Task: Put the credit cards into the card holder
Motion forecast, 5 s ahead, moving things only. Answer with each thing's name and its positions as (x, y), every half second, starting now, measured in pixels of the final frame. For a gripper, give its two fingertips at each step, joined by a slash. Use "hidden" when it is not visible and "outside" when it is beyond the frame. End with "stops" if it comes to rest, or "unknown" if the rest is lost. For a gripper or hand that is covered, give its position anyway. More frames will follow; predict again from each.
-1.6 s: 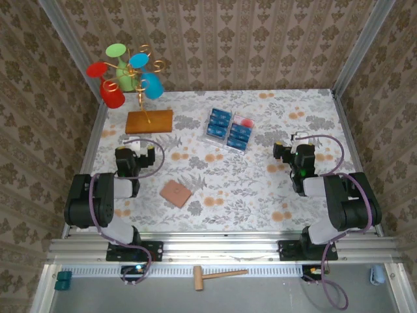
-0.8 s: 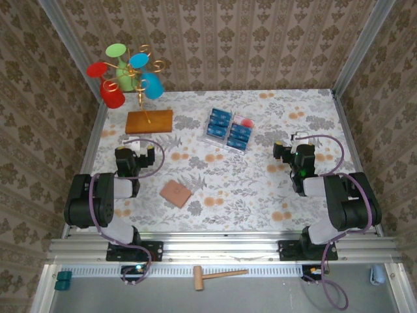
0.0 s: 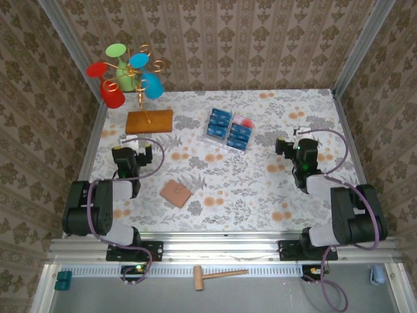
tan leather card holder: (176, 194) (176, 194) (176, 194) (176, 194) (175, 194) (175, 194) (180, 189) (189, 180) (199, 169) (211, 149) (209, 138)
robot's left gripper: (122, 147)/(145, 146) (118, 137)/(142, 130) (132, 158)/(154, 149) (129, 155)/(150, 145) (130, 155)/(151, 145) (134, 156)/(155, 146) (136, 154)/(157, 145) (139, 153)/(161, 145) (166, 153)/(185, 144) (185, 146)/(194, 134) (202, 137)/(205, 126)
robot's right gripper: (282, 139)/(305, 140) (289, 123)/(311, 132) (206, 166)/(222, 161) (181, 197)/(190, 192) (179, 198)/(189, 193) (182, 197)/(192, 192) (183, 197)/(189, 194) (188, 192)/(188, 192) (209, 174)/(209, 174) (218, 151)/(218, 151) (216, 141)/(216, 141)

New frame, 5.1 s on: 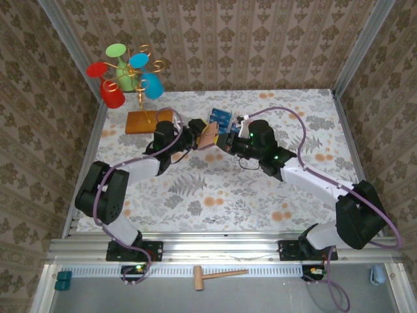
tan leather card holder: (208, 136) (207, 135) (205, 135) (202, 138) (204, 142) (205, 143) (206, 143) (208, 145) stops
robot's left gripper: (205, 135)/(208, 125) (208, 130)/(209, 124) (203, 126)/(205, 121) (202, 126)/(202, 125) (204, 131)/(206, 131) (205, 130)/(206, 129) (206, 132)/(207, 132) (206, 131)/(207, 130) (208, 134)/(209, 133) stops
robot's right gripper: (215, 140)/(215, 140) (214, 140)/(214, 140) (215, 143)/(215, 143) (217, 146)/(224, 149) (208, 145)/(220, 146) (206, 148)/(217, 148) (207, 147)/(217, 147) (210, 145)/(213, 146) (222, 145)/(229, 145) (223, 147)/(228, 147) (225, 147)/(225, 147)

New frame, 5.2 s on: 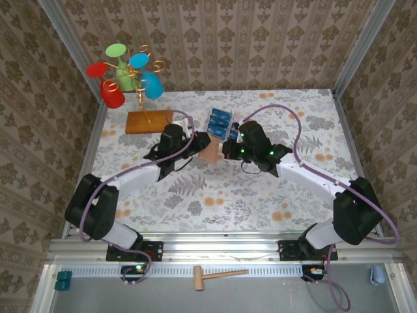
tan leather card holder: (210, 149) (216, 171) (217, 171) (204, 174) (206, 172) (213, 169) (219, 167) (219, 166) (223, 167) stops
robot's left gripper: (209, 138)/(211, 137) (205, 160)/(211, 157) (195, 158)/(205, 154) (180, 152)/(189, 147) (179, 156)/(188, 151) (189, 164)/(200, 161) (195, 164)/(207, 163) (201, 165)/(213, 165) (203, 167)/(215, 169) (203, 168)/(214, 170) (210, 161)/(222, 164)
robot's right gripper: (224, 148)/(224, 148) (230, 169)/(230, 169) (227, 165)/(227, 165) (202, 163)/(202, 163) (207, 164)/(207, 164) (227, 161)/(227, 161) (234, 157)/(234, 157) (239, 160)/(239, 160) (249, 164)/(249, 164) (250, 172)/(250, 172) (249, 173)/(249, 173)

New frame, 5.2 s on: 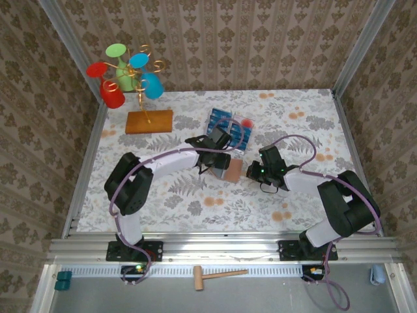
robot's left gripper: (213, 159)/(225, 163) (213, 162)/(222, 164) (214, 162)/(221, 164) (211, 161)/(221, 165) (206, 157)/(217, 160) (199, 160)/(211, 162) (200, 163)/(207, 165) (201, 166)/(208, 167) (202, 166)/(208, 167) (199, 165)/(205, 166) (200, 173)/(206, 175)
robot's right gripper: (249, 172)/(249, 172) (246, 162)/(250, 164) (236, 166)/(236, 167) (232, 172)/(232, 172) (232, 172)/(232, 172) (232, 172)/(232, 172) (233, 172)/(233, 172) (242, 162)/(243, 163) (235, 159)/(236, 159) (231, 169)/(234, 169) (228, 162)/(233, 164)

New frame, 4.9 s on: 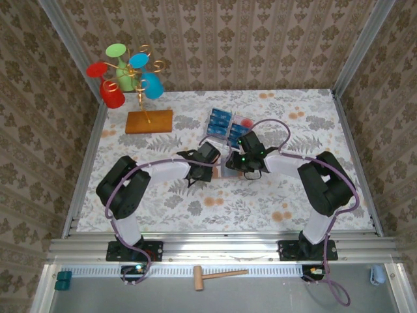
tan leather card holder: (225, 166) (225, 166) (223, 167) (222, 167) (222, 166) (222, 166) (218, 166) stops
robot's left gripper: (200, 172)/(206, 174) (200, 173)/(206, 175) (196, 171)/(202, 172) (197, 171)/(203, 172) (197, 171)/(203, 172) (198, 171)/(204, 172) (195, 172)/(201, 173) (192, 171)/(197, 171) (193, 172)/(197, 173) (189, 173)/(196, 174) (196, 176)/(204, 177)
robot's right gripper: (228, 164)/(234, 165) (228, 163)/(234, 164) (228, 164)/(234, 165) (223, 164)/(229, 165) (219, 163)/(225, 164) (216, 162)/(222, 164) (211, 162)/(217, 164) (211, 162)/(216, 165) (202, 163)/(208, 165) stops

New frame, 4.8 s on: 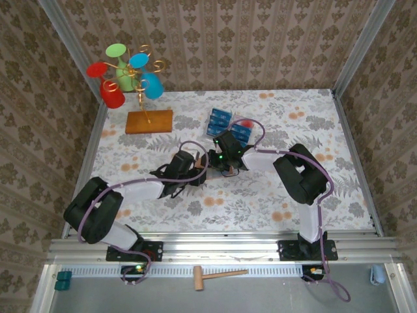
robot's left gripper: (194, 172)/(203, 173) (196, 177)/(205, 178) (198, 173)/(206, 173) (198, 175)/(205, 176) (197, 175)/(204, 176) (198, 175)/(204, 175) (198, 174)/(205, 174) (192, 173)/(200, 173) (182, 156)/(192, 156) (189, 164)/(200, 164) (186, 170)/(197, 170)
robot's right gripper: (202, 164)/(208, 165) (202, 164)/(208, 165) (202, 164)/(208, 165) (202, 163)/(208, 165) (202, 163)/(208, 165) (201, 155)/(208, 158) (211, 145)/(218, 148) (212, 160)/(216, 162) (211, 164)/(213, 165) (210, 164)/(213, 166) (212, 161)/(216, 163)

